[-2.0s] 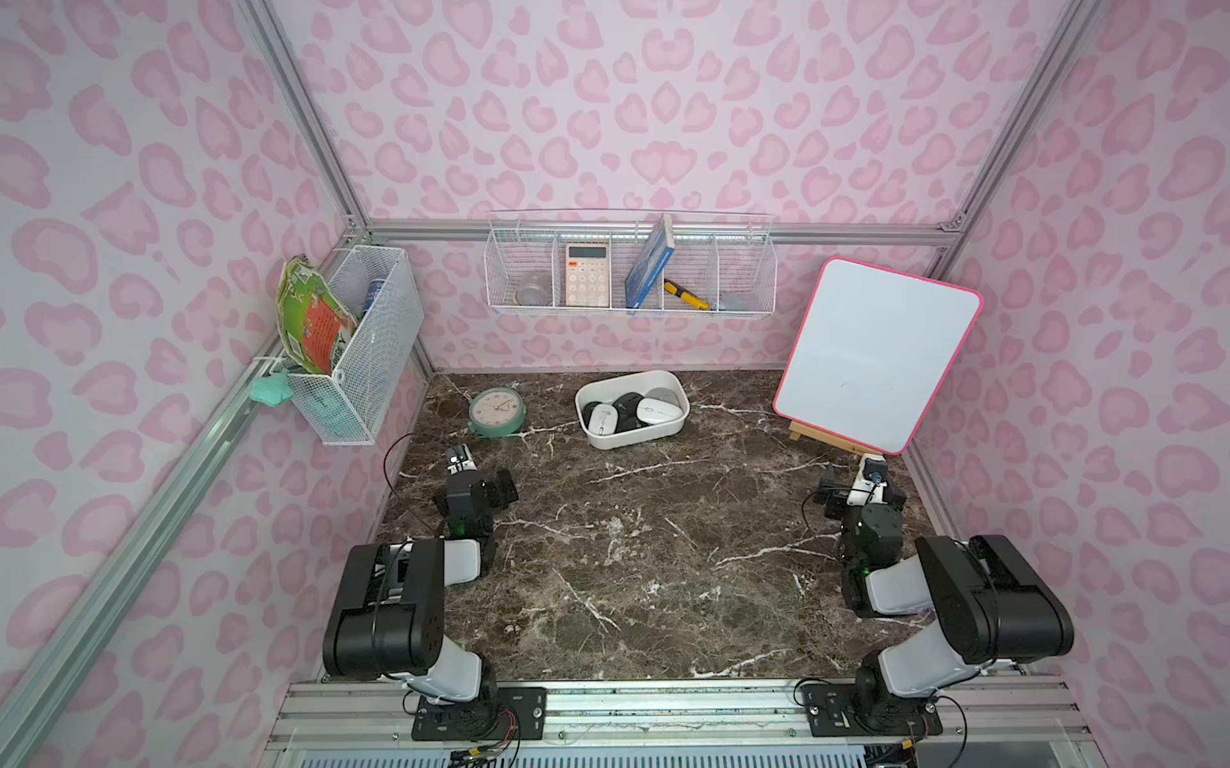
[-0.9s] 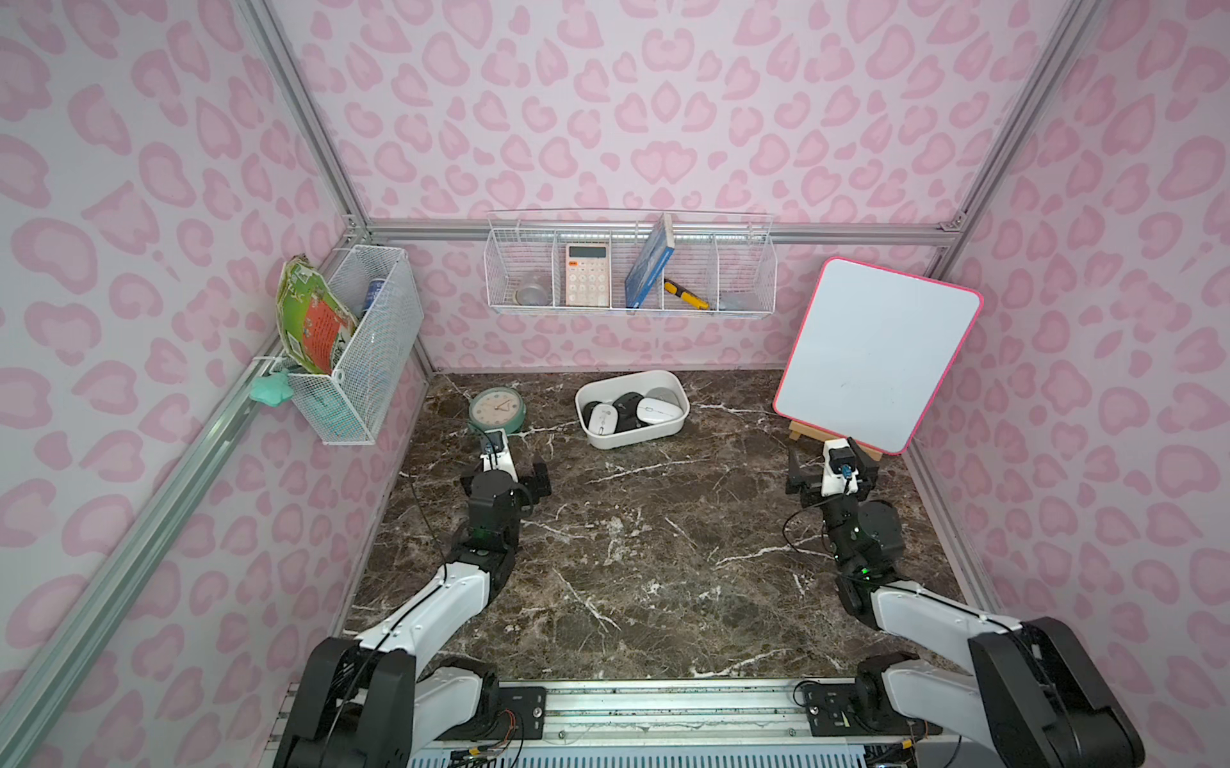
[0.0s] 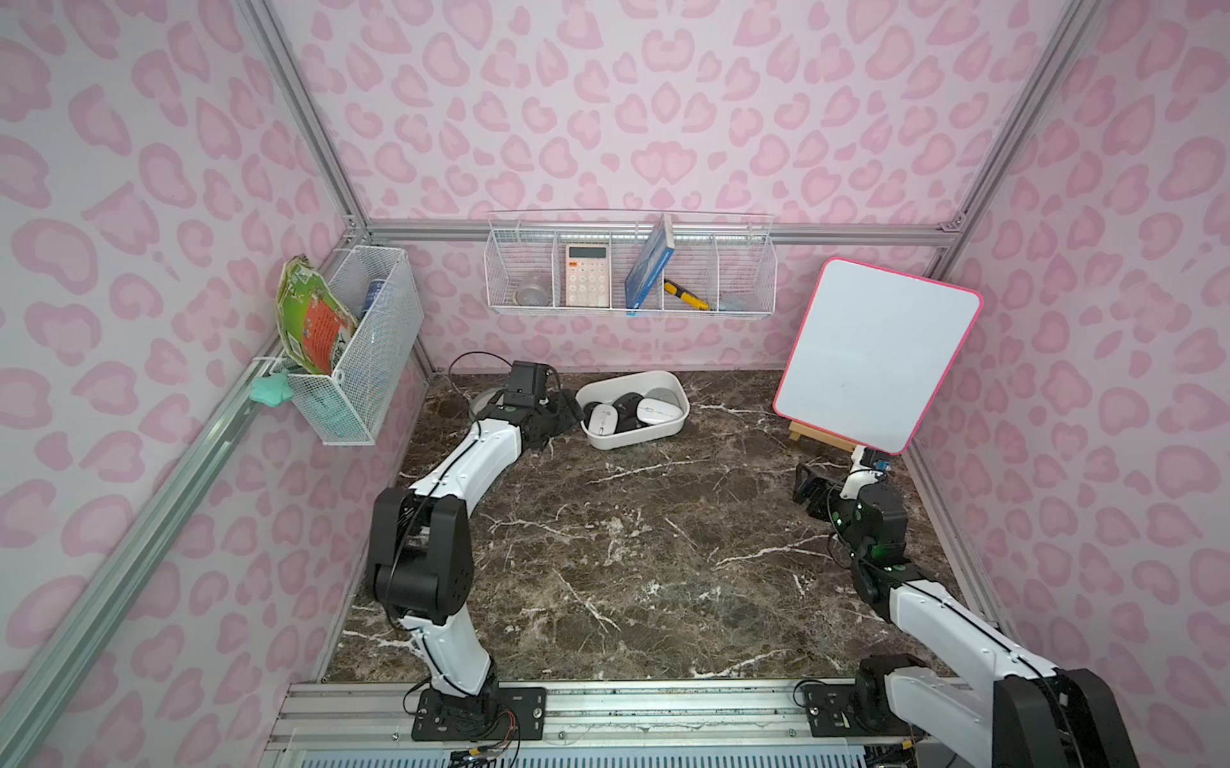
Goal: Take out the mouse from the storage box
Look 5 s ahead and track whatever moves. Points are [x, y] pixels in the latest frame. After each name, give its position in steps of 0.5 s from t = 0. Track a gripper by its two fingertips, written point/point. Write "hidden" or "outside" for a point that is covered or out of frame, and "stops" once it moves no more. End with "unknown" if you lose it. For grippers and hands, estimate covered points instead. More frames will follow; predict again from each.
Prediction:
white storage box: [632, 409] [632, 409] [632, 409] [650, 419] [665, 453] [673, 492] [682, 511] [684, 515] [684, 515] [678, 512] [663, 505]
white mouse: [657, 411] [657, 411] [657, 411] [673, 422] [690, 461] [700, 502] [709, 526] [711, 530] [709, 530] [703, 528] [690, 520]
white mouse: [602, 419] [602, 419] [602, 419] [618, 427] [629, 461] [635, 499] [644, 519] [646, 522] [646, 522] [641, 520] [627, 513]
gray mouse: [663, 401] [663, 401] [663, 401] [681, 414] [697, 453] [707, 492] [718, 511] [721, 515] hidden hidden hidden
black mouse: [627, 405] [627, 405] [627, 405] [644, 413] [658, 449] [667, 485] [677, 504] [678, 507] [678, 507] [675, 505] [663, 499]
black mouse: [630, 424] [630, 424] [630, 424] [646, 434] [658, 470] [665, 512] [673, 534] [675, 538] [675, 538] [670, 535] [657, 528]
black mouse: [594, 413] [594, 413] [594, 413] [610, 419] [621, 453] [629, 490] [638, 508] [640, 511] [640, 511] [636, 509] [623, 503]
robot's left gripper: [549, 423]/[579, 404] [582, 427]/[597, 417] [589, 425]/[594, 422] [601, 429]/[604, 427] [614, 465]/[617, 463] [616, 510]/[620, 509] [622, 530]/[631, 527] [589, 524]/[617, 514] [599, 519]/[629, 511] [616, 504]/[624, 501] [600, 491]/[619, 486]
robot's right gripper: [800, 465]/[841, 478] [796, 464]/[837, 478] [794, 464]/[835, 478] [796, 466]/[837, 480] [795, 467]/[836, 481] [768, 468]/[808, 476] [719, 490]/[757, 487] [687, 505]/[726, 487] [687, 529]/[726, 508] [691, 530]/[731, 509] [676, 521]/[715, 500]

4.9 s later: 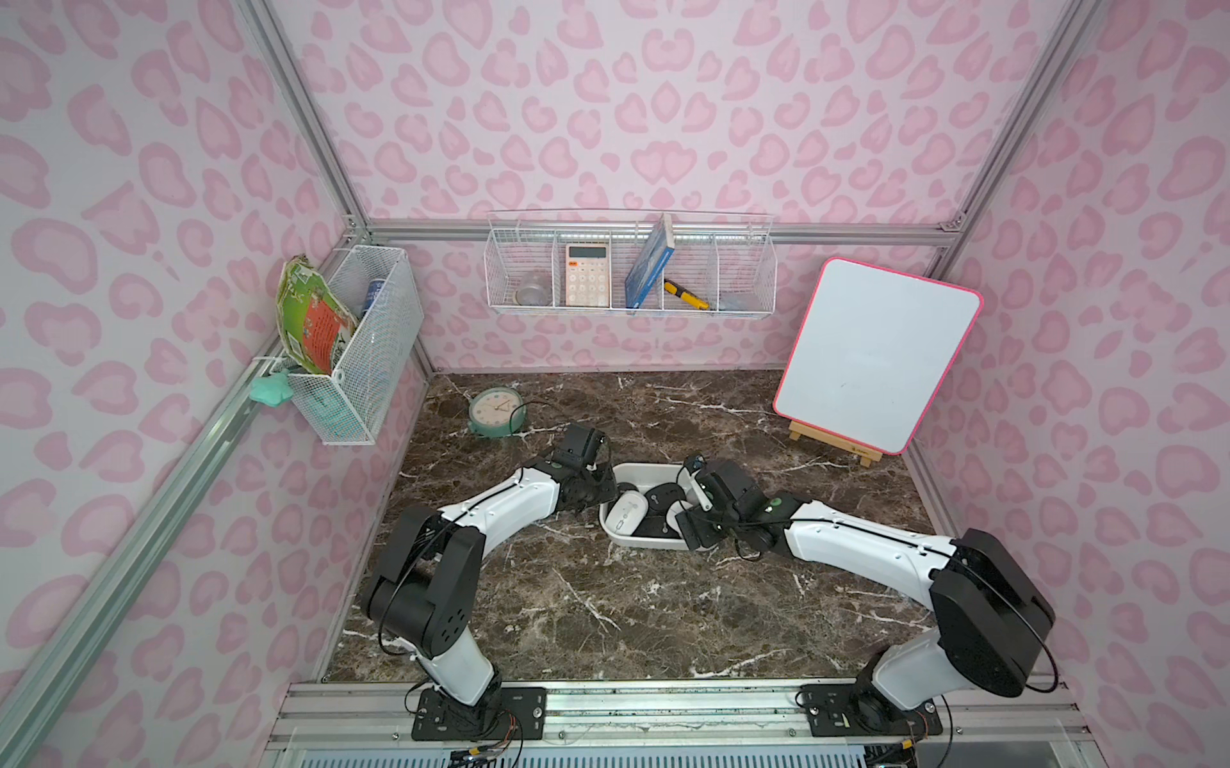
white mouse: [690, 520] [690, 520] [690, 520] [690, 520] [690, 520] [694, 519] [712, 502] [753, 498] [761, 514] stops
robot's left gripper: [600, 489]/[616, 485] [579, 503]/[615, 493] [570, 507]/[609, 498] [568, 507]/[608, 498] [567, 506]/[606, 497] [566, 506]/[606, 497] [566, 506]/[606, 498] [566, 507]/[605, 498] [565, 507]/[605, 498] [567, 505]/[606, 497] [581, 493]/[620, 488]
robot's right gripper: [679, 524]/[717, 503] [663, 522]/[699, 496] [675, 522]/[709, 498] [679, 520]/[711, 500] [675, 517]/[700, 503] [673, 513]/[699, 500] [691, 485]/[718, 476] [740, 473]/[768, 471] [747, 497]/[773, 497] [742, 505]/[767, 506] [739, 497]/[774, 498]

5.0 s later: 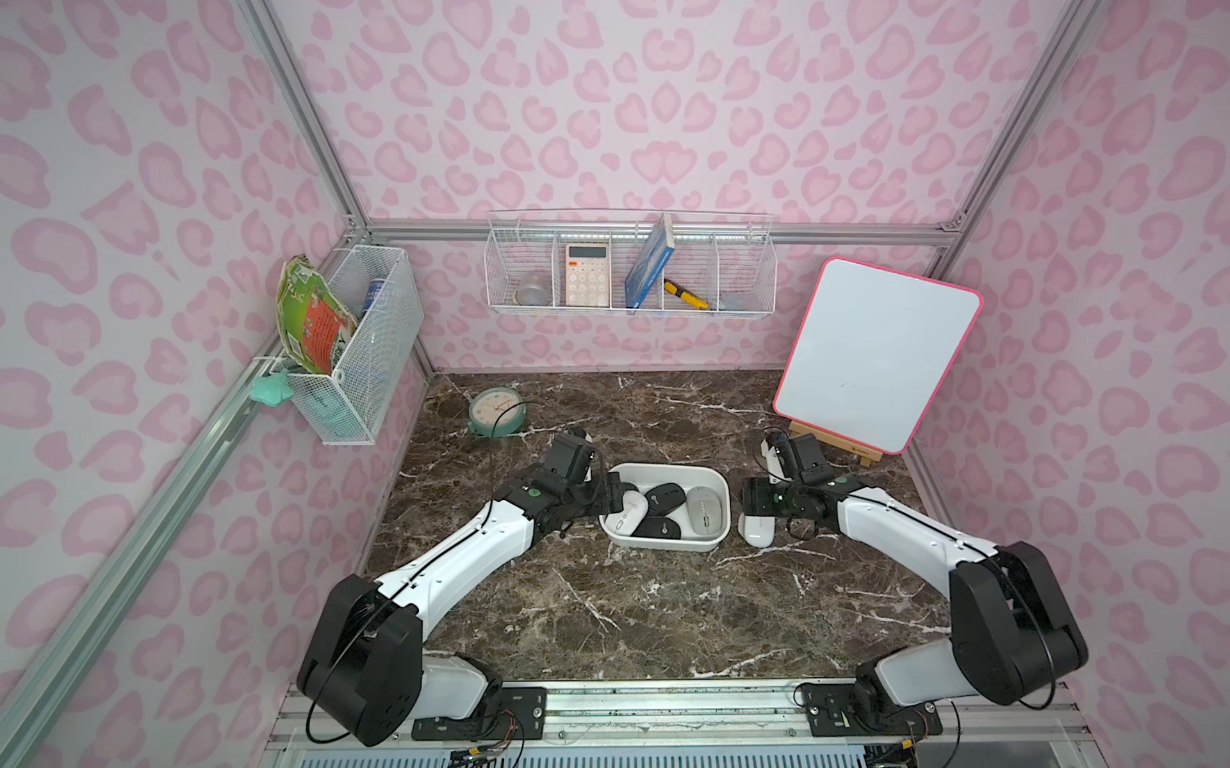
white mouse: [627, 513] [627, 513] [627, 513] [627, 513] [628, 514] [632, 511] [591, 491] [576, 506] stops
robot's left gripper: [585, 492]/[624, 488] [609, 492]/[650, 499] [615, 496]/[655, 505] [618, 502]/[650, 510] [623, 500]/[649, 506] [627, 489]/[654, 493] [583, 473]/[610, 469] [564, 492]/[589, 483] [564, 500]/[589, 491] [560, 502]/[590, 491] [539, 510]/[575, 496]
robot's right gripper: [739, 497]/[774, 497] [745, 497]/[781, 495] [750, 497]/[787, 495] [751, 493]/[788, 491] [751, 492]/[788, 489] [752, 491]/[788, 489] [751, 491]/[787, 489] [752, 493]/[788, 491] [750, 494]/[786, 492] [744, 493]/[781, 490] [704, 494]/[741, 485]

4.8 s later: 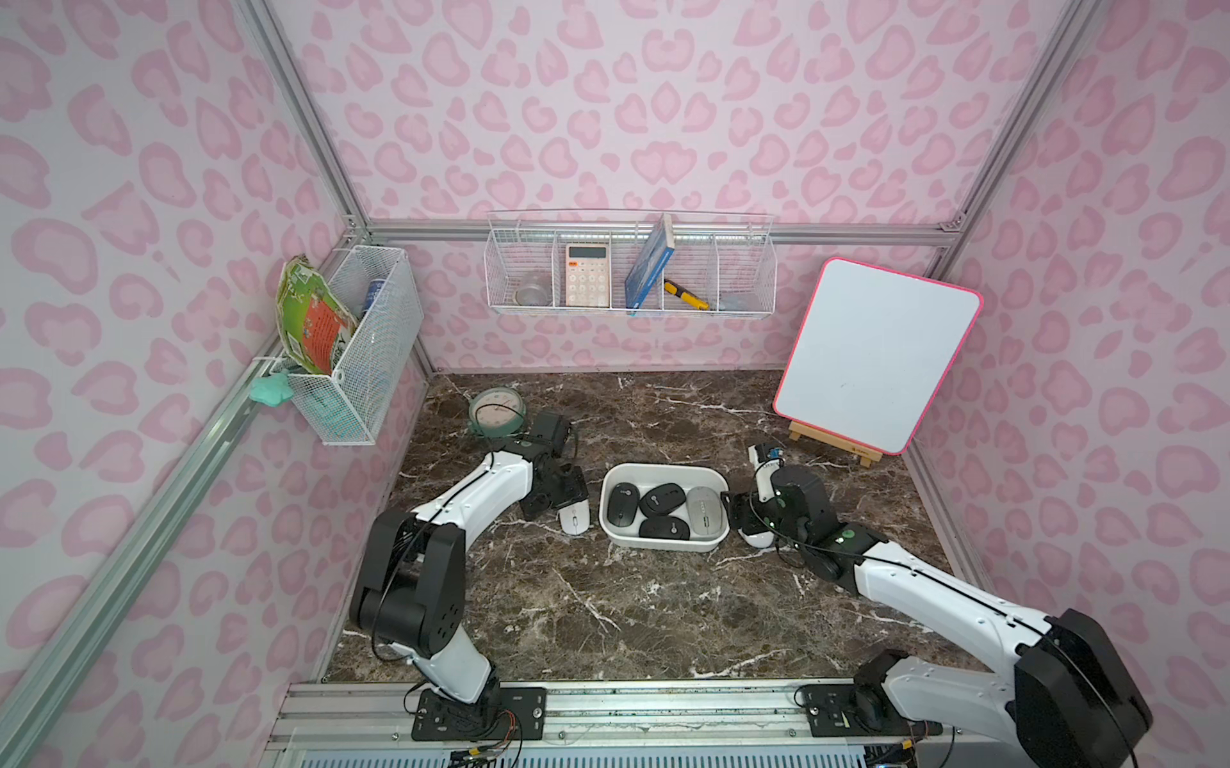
gray mouse: [703, 511] [703, 511] [701, 511] [695, 512] [692, 513] [693, 511] [694, 509] [647, 546] [601, 576] [586, 580] [586, 580]
robot's left gripper: [547, 506]/[582, 492] [536, 515]/[574, 500] [536, 511]/[576, 497] [534, 510]/[575, 495] [535, 510]/[575, 496] [534, 510]/[575, 496] [530, 510]/[571, 495] [496, 512]/[539, 492] [457, 529]/[500, 498] stops
robot's right gripper: [722, 495]/[758, 488] [687, 504]/[722, 493] [680, 511]/[715, 502] [682, 509]/[718, 501] [689, 512]/[720, 506] [689, 509]/[717, 504] [684, 498]/[714, 492] [640, 526]/[669, 512] [580, 580]/[605, 557] [570, 587]/[593, 563] [567, 590]/[599, 557]

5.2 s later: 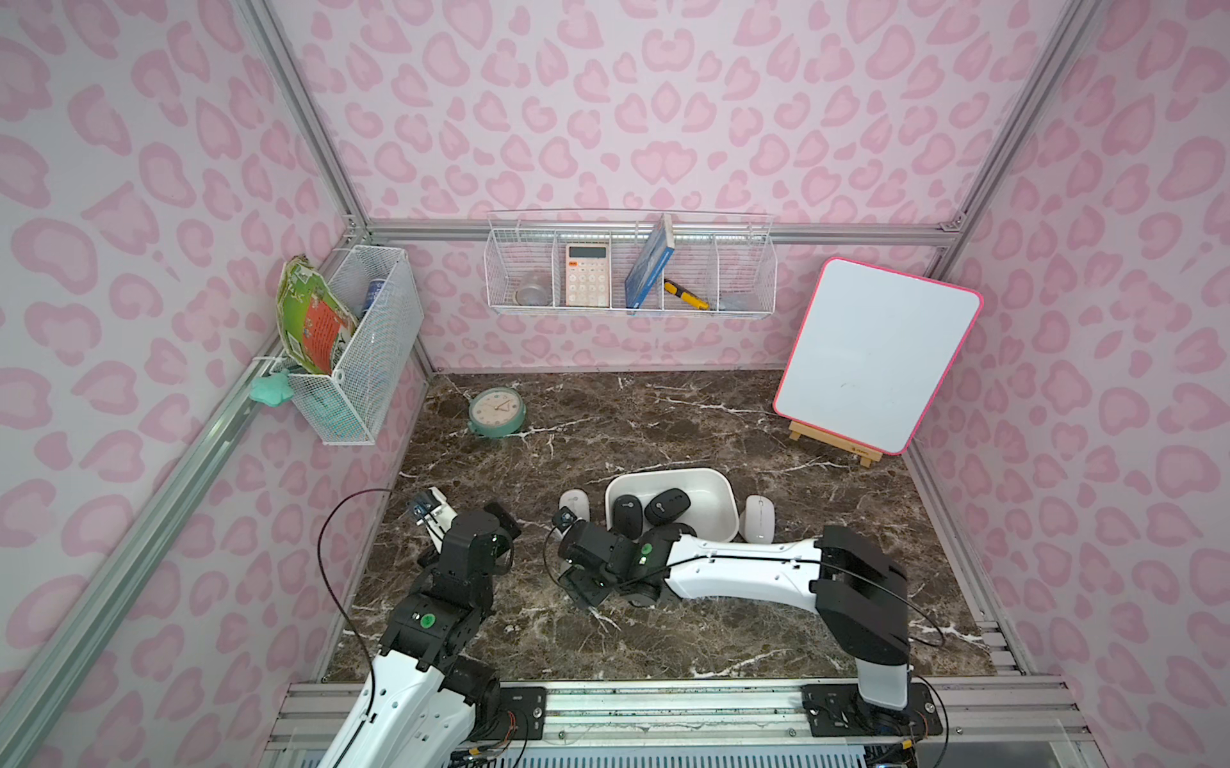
black mouse: [667, 507] [667, 507] [667, 507] [667, 507] [667, 507] [667, 507] [671, 508] [674, 505] [689, 517] [714, 541] [739, 565]
robot's left gripper: [453, 532]/[497, 500] [501, 507]/[545, 486] [599, 484]/[642, 483] [646, 483]/[685, 497] [648, 496]/[687, 512] [652, 498]/[688, 514] [661, 504]/[687, 515] [662, 501]/[689, 513] [664, 498]/[693, 511] [697, 531]/[726, 550] [732, 555]/[759, 577]
robot's right gripper: [567, 581]/[600, 549] [645, 510]/[683, 491] [733, 496]/[773, 492] [757, 497]/[795, 497] [757, 496]/[794, 497] [756, 497]/[792, 496] [756, 497]/[792, 496] [756, 497]/[793, 496] [760, 494]/[797, 492] [797, 477]/[837, 486] [862, 482]/[903, 503]

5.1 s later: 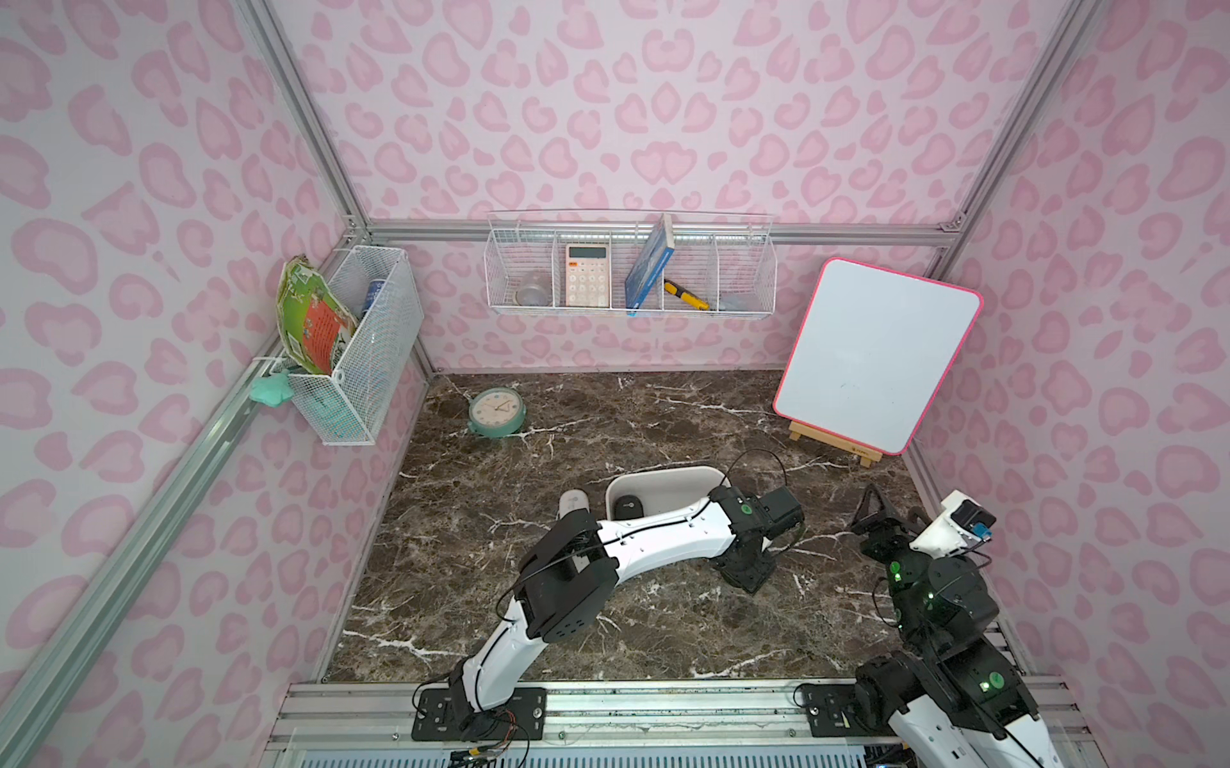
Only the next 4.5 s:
robot's left gripper: [733, 556]/[759, 578] [736, 557]/[762, 578] [738, 544]/[775, 571] [723, 524]/[765, 552] [603, 490]/[650, 496] [529, 519]/[578, 509] stops
robot's right gripper: [869, 485]/[910, 506] [875, 489]/[916, 512] [874, 490]/[914, 513] [863, 486]/[905, 508] [769, 477]/[810, 481] [666, 511]/[703, 491] [661, 529]/[692, 505] [661, 522]/[691, 501] [666, 511]/[700, 488] [667, 520]/[695, 490]

